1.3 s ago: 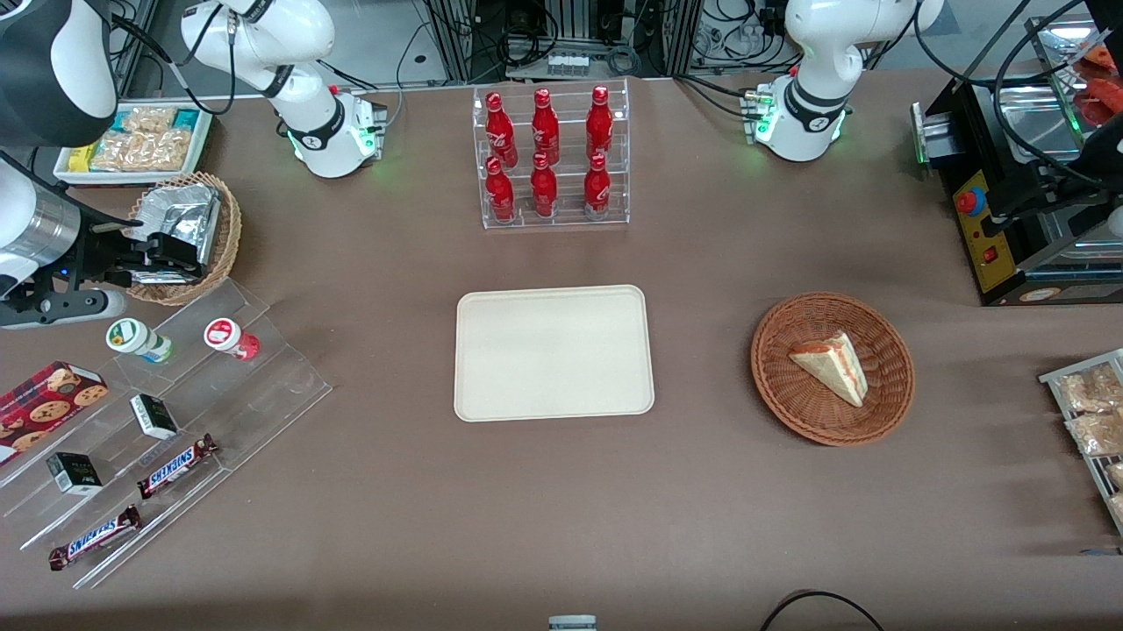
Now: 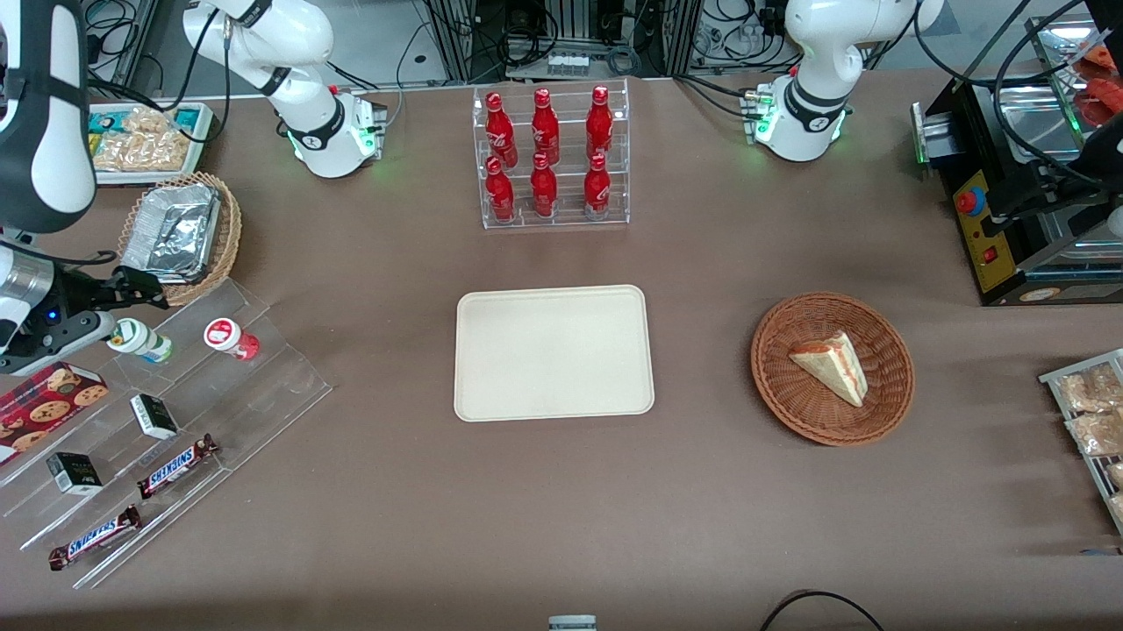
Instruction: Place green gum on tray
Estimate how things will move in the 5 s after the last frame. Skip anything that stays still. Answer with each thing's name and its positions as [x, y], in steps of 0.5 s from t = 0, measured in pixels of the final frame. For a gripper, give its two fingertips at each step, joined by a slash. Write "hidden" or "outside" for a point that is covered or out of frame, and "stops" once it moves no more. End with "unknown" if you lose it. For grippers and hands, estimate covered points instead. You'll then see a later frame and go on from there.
green and white gum bottle: [139, 340] [139, 340] [139, 340] [139, 340] [139, 340] [139, 340] [139, 340] [138, 341] [173, 342] [292, 340] hidden
gripper: [110, 335]/[164, 306] [93, 355]/[139, 316] [96, 363]/[141, 326] [109, 363]/[152, 327] [111, 361]/[155, 325] [105, 359]/[149, 323] [120, 351]/[147, 330] [119, 348]/[145, 325] [136, 355]/[165, 329] [270, 344]/[300, 324] [395, 342]/[426, 330]

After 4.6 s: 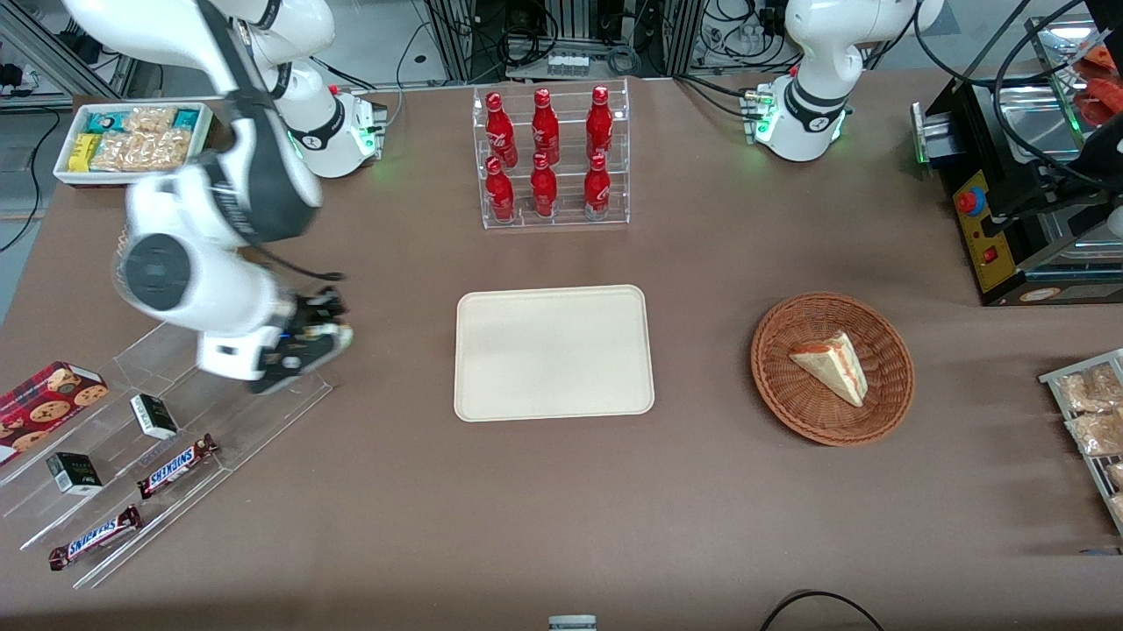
green and white gum bottle: [328, 338] hidden hidden hidden hidden hidden hidden hidden [542, 356] stops
gripper: [304, 339]/[334, 322] [416, 343]/[446, 333] [490, 343]/[520, 337] [521, 354]/[549, 349] [524, 356]/[552, 352] [525, 357]/[558, 352] [519, 358]/[564, 350] [518, 358]/[564, 350] [492, 336]/[541, 322] [451, 313]/[503, 295] [363, 320]/[418, 301]

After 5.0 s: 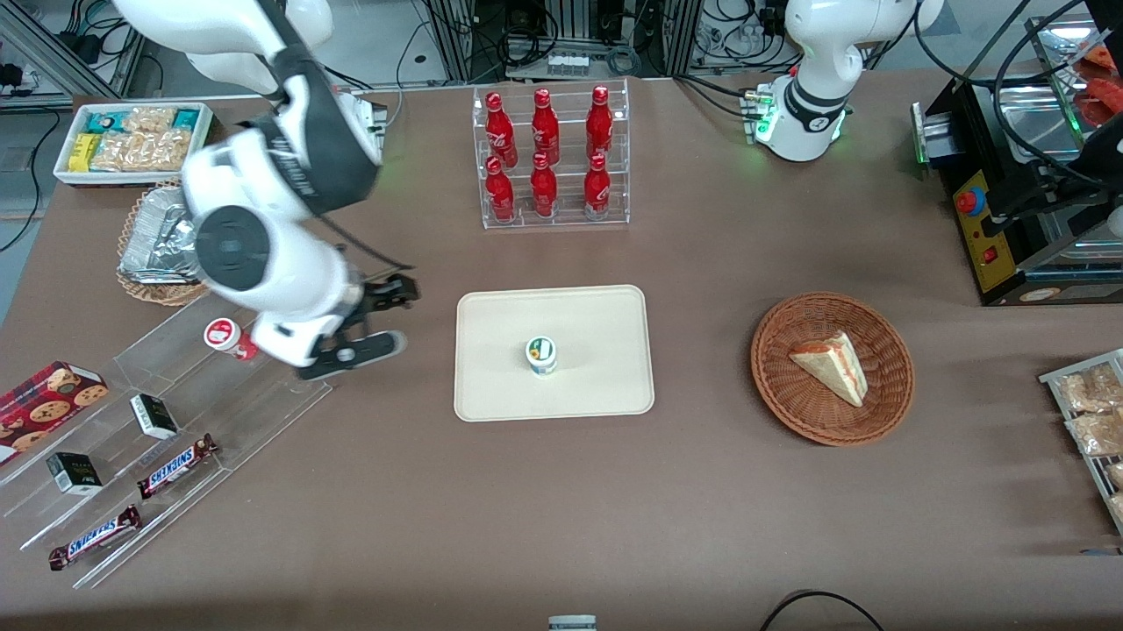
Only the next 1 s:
gripper: [353, 321]/[409, 303] [256, 324]/[314, 315] [184, 307]/[242, 302]

